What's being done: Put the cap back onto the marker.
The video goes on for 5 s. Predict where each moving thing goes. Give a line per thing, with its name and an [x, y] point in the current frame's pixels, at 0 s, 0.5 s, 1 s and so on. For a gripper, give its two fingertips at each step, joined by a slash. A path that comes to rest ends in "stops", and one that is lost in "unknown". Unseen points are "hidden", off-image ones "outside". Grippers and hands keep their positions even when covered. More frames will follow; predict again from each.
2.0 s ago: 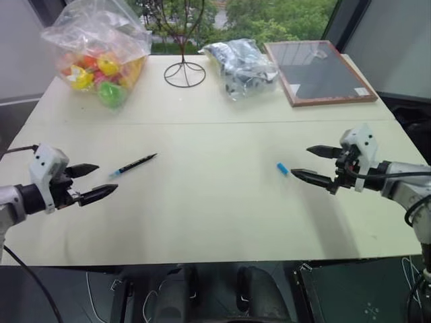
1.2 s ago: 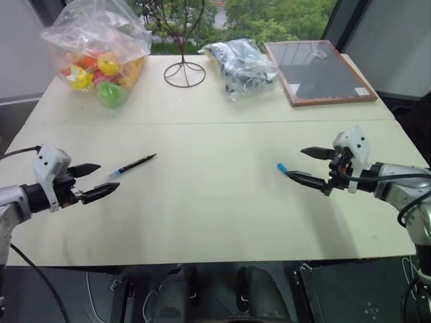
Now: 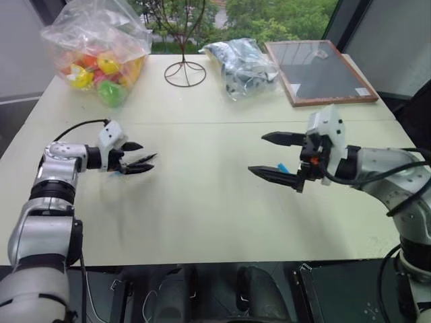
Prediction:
black marker: [133, 166] [133, 166] [136, 168] [144, 157] [160, 161] [165, 165] [167, 167] [168, 160] [170, 148] [177, 146] [190, 150]
blue marker cap: [283, 169] [283, 169] [283, 169] [283, 169] [283, 169] [283, 169] [283, 169] [283, 165] [284, 159] [275, 154] [258, 155]
left gripper: [143, 147]/[154, 166] [143, 152]/[153, 172] [146, 161]/[150, 167] [156, 152]/[157, 155] [174, 156]/[175, 160] [180, 160]/[180, 164] [181, 161]/[182, 165] [182, 155]/[183, 159] [184, 144]/[185, 148] [192, 144]/[192, 148] [204, 149]/[203, 153]
right gripper: [261, 137]/[248, 168] [265, 138]/[251, 167] [266, 139]/[252, 167] [298, 139]/[278, 160] [303, 156]/[282, 172] [300, 161]/[279, 174] [296, 163]/[276, 173] [287, 162]/[278, 168] [286, 156]/[280, 162] [275, 152]/[272, 158] [257, 152]/[255, 158]

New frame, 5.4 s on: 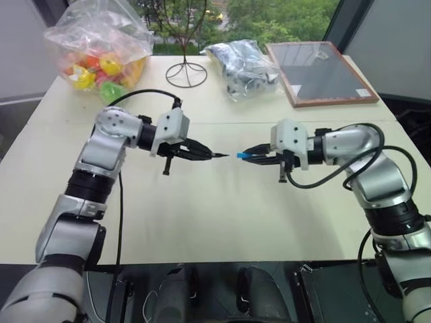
blue marker cap: [244, 155] [241, 156] [239, 157] [236, 157] [237, 158] [237, 159] [237, 159] [237, 159] [236, 159] [233, 157] [227, 153]
right gripper: [243, 152]/[242, 159] [240, 153]/[239, 159] [238, 153]/[237, 160] [236, 154]/[234, 161] [236, 155]/[235, 161] [236, 156]/[235, 162] [236, 156]/[235, 163] [236, 155]/[235, 162] [235, 155]/[234, 162] [233, 154]/[231, 160] [227, 149]/[226, 156]

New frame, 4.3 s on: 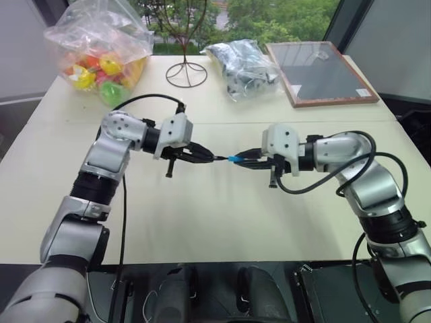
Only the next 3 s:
black marker: [201, 157] [199, 153] [196, 149] [197, 149] [192, 152] [159, 156] [125, 160]
blue marker cap: [236, 159] [230, 155] [223, 150] [224, 151] [217, 152] [175, 146] [133, 140]
left gripper: [215, 155]/[214, 160] [213, 152]/[212, 156] [211, 148]/[210, 153] [212, 148]/[211, 153] [206, 149]/[206, 154] [167, 149]/[169, 152] [128, 149]/[132, 151]
right gripper: [235, 155]/[234, 162] [229, 151]/[228, 158] [223, 147]/[222, 154] [224, 147]/[222, 154] [231, 147]/[228, 155] [257, 138]/[245, 153] [284, 130]/[263, 151]

